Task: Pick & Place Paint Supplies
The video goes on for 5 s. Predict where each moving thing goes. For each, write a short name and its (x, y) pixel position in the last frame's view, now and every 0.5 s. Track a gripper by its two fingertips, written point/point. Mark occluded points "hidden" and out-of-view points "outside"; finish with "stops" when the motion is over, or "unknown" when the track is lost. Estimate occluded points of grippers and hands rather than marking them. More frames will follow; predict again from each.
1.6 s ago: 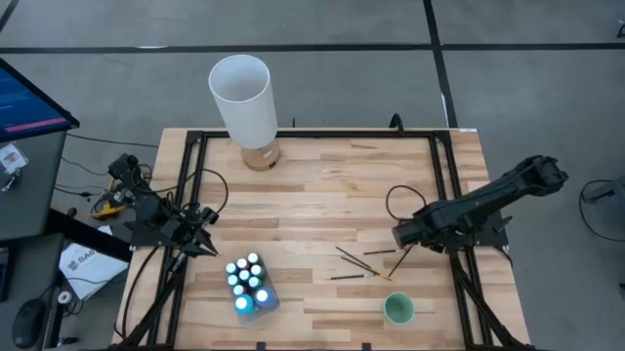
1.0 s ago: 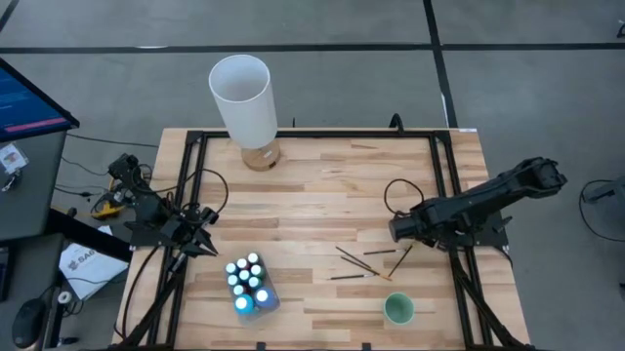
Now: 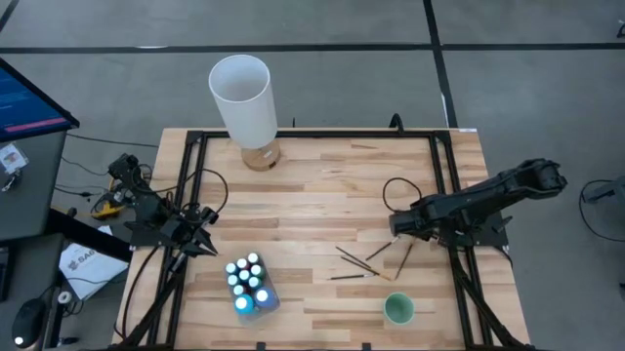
black paintbrush with orange bristles: (404, 259) (396, 234) (391, 226) (392, 250) (394, 281) (397, 298) (390, 306) stops
robot's right gripper: (417, 234)/(417, 234) (408, 204)/(408, 204) (387, 193)/(387, 193) (397, 228)/(397, 228) (397, 268)/(397, 268) (397, 290)/(397, 290) (390, 283)/(392, 277) (395, 230)/(405, 229) (400, 221)/(411, 224) (392, 228)/(402, 233) (395, 232)/(403, 238)

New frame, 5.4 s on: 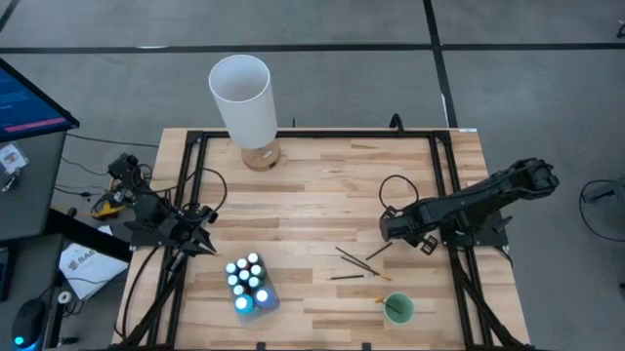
black paintbrush with silver ferrule: (383, 249) (383, 249) (383, 249) (380, 239) (377, 225) (378, 222) (387, 244) (391, 263) (395, 281) (392, 304) (389, 311)
robot's right gripper: (398, 233)/(404, 238) (397, 233)/(403, 239) (398, 236)/(400, 238) (394, 229)/(394, 229) (392, 203)/(392, 203) (383, 189)/(383, 189) (389, 224)/(389, 224) (394, 265)/(394, 265) (391, 274)/(391, 274) (390, 275)/(393, 269) (387, 251)/(395, 242)

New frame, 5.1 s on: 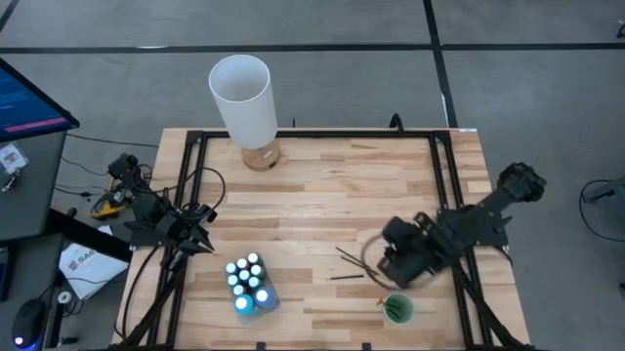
black paintbrush with orange bristles: (390, 306) (390, 306) (391, 311) (393, 316) (394, 320) stops
black paintbrush with silver ferrule: (389, 311) (389, 311) (391, 316) (393, 320) stops
black paintbrush with orange bristles: (366, 269) (366, 269) (366, 269) (366, 269) (366, 269) (366, 269) (366, 269) (367, 267) (370, 257) (381, 253) (401, 278)
thin black paintbrush: (357, 260) (357, 260) (357, 260) (357, 260) (357, 260) (357, 260) (357, 260) (362, 261) (362, 234) (344, 191) (318, 189)
green cup: (398, 309) (398, 309) (400, 314) (402, 318) stops
robot's right gripper: (386, 248)/(394, 239) (384, 256)/(393, 243) (381, 271)/(389, 258) (386, 281)/(393, 268) (385, 278)/(392, 265) (385, 281)/(391, 268) (385, 283)/(392, 269) (390, 279)/(394, 270) (390, 262)/(390, 262) (400, 268)/(400, 268) (421, 295)/(421, 295)

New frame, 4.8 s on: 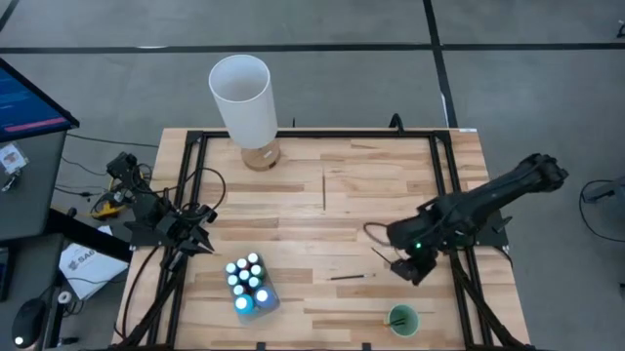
black paintbrush with orange bristles: (395, 266) (411, 302) (425, 327) (429, 326) (421, 330) (406, 332) stops
thin black paintbrush: (324, 188) (306, 190) (290, 192) (282, 194) (277, 195) stops
robot's right gripper: (416, 285)/(416, 285) (442, 324)/(442, 324) (448, 349)/(448, 349) (452, 345)/(452, 345) (439, 349)/(439, 349) (436, 346)/(440, 345) (411, 322)/(418, 322) (313, 210)/(315, 211) (258, 191)/(259, 189) (261, 176)/(262, 175) (264, 176)/(274, 172)

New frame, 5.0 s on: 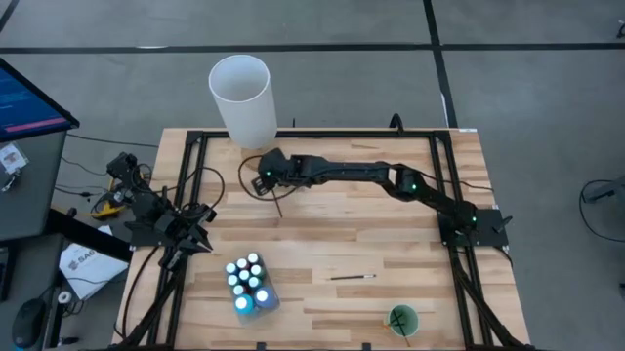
thin black paintbrush: (274, 196) (274, 196) (274, 196) (274, 196) (273, 197) (283, 197) (304, 201) (311, 213) (311, 224) (311, 235) (328, 253)
robot's right gripper: (264, 177)/(274, 173) (264, 179)/(274, 174) (266, 176)/(274, 171) (265, 177)/(274, 172) (268, 182)/(276, 177) (284, 184)/(284, 184) (294, 187)/(294, 187) (300, 194)/(300, 194) (304, 206)/(304, 206) (313, 216)/(313, 216) (327, 232)/(327, 232)

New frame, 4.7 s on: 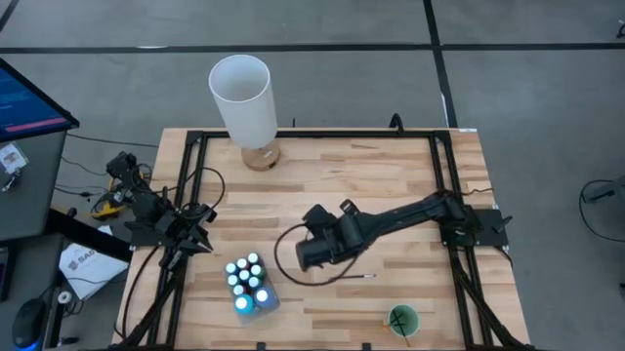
thin black paintbrush: (311, 239) (340, 262) (368, 285) (386, 297) (397, 302) (404, 305) (407, 305) (407, 311) stops
robot's right gripper: (318, 220)/(318, 220) (339, 241)/(339, 241) (368, 275)/(368, 275) (384, 295)/(384, 295) (397, 298)/(397, 298) (418, 289)/(418, 289) (418, 294)/(418, 294) (411, 294)/(416, 289) (386, 264)/(392, 254) (377, 272)/(381, 260) (373, 275)/(375, 263)

